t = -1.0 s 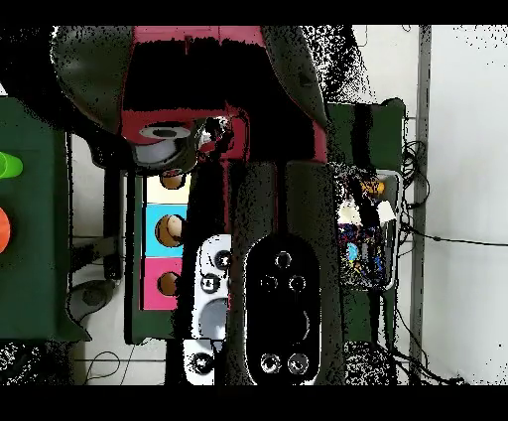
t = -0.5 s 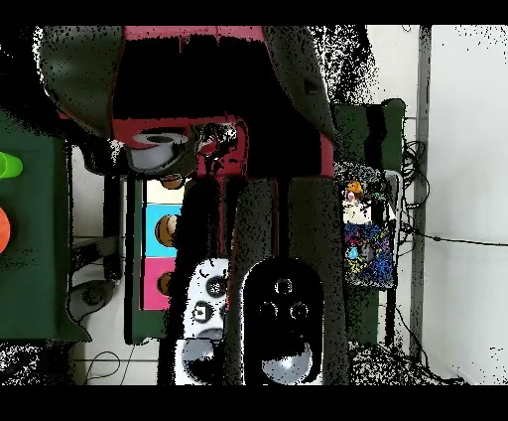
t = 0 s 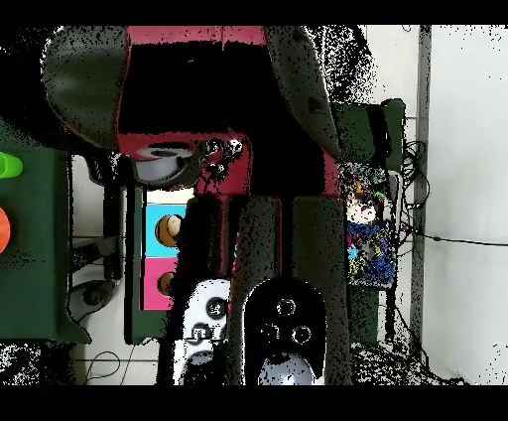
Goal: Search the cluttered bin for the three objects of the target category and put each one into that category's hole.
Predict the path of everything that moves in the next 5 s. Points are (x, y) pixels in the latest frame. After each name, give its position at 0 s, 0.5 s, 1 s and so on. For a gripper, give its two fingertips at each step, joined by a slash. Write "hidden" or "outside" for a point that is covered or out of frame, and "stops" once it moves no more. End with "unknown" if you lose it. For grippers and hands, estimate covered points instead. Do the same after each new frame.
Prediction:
gripper: (189, 164)/(215, 157) (199, 161)/(223, 154) (205, 167)/(227, 161) (211, 165)/(232, 159) (212, 153)/(233, 148) (210, 156)/(232, 152) (210, 163)/(232, 158) (221, 159)/(243, 155) (241, 154)/(264, 151) (244, 149)/(267, 146) (245, 144)/(268, 141)

